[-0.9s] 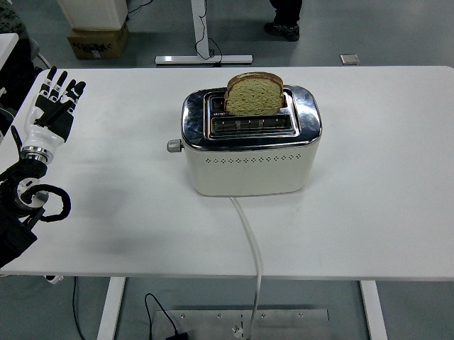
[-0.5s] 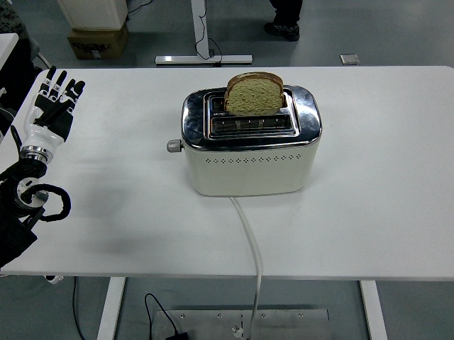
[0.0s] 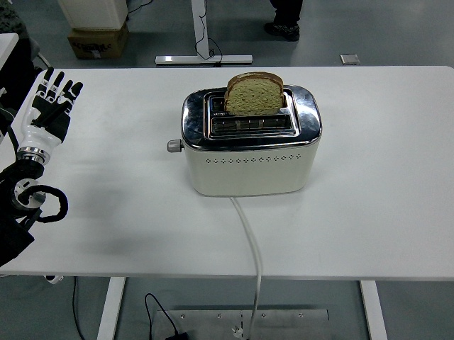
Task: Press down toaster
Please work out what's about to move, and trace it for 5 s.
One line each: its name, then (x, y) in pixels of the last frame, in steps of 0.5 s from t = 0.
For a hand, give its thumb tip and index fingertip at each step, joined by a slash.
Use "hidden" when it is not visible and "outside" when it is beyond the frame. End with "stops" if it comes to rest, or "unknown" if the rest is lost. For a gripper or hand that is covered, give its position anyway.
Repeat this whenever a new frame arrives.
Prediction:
left robot hand: (81, 84)/(52, 68) (70, 82)/(40, 63) (69, 87)/(38, 61) (75, 98)/(48, 58) (103, 125)/(91, 69) (113, 153)/(117, 91) (111, 174)/(126, 109) (115, 191)/(139, 126) (122, 195)/(151, 132) (130, 201)/(161, 139) (137, 202)/(168, 142)

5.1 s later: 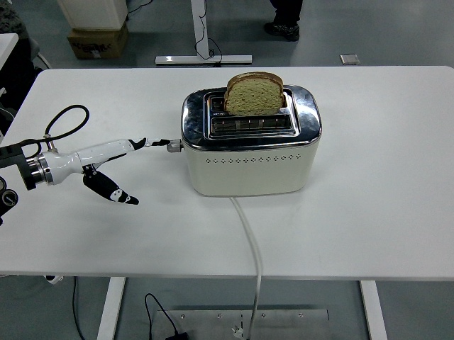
slice of bread: (254, 98) (255, 101) (254, 104) (254, 110) (254, 113) (255, 115) (256, 98) stops
silver toaster lever: (175, 146) (175, 148) (176, 151) (177, 156) (178, 159) (179, 161) (175, 146) stops
left robot hand: (138, 203)/(170, 142) (142, 207)/(175, 147) (144, 210)/(176, 150) (143, 215)/(175, 156) (142, 219)/(173, 159) (142, 221)/(172, 162) (141, 224)/(170, 167) (136, 210)/(159, 150) (117, 150)/(118, 85) (107, 104)/(85, 44) (114, 93)/(85, 52)

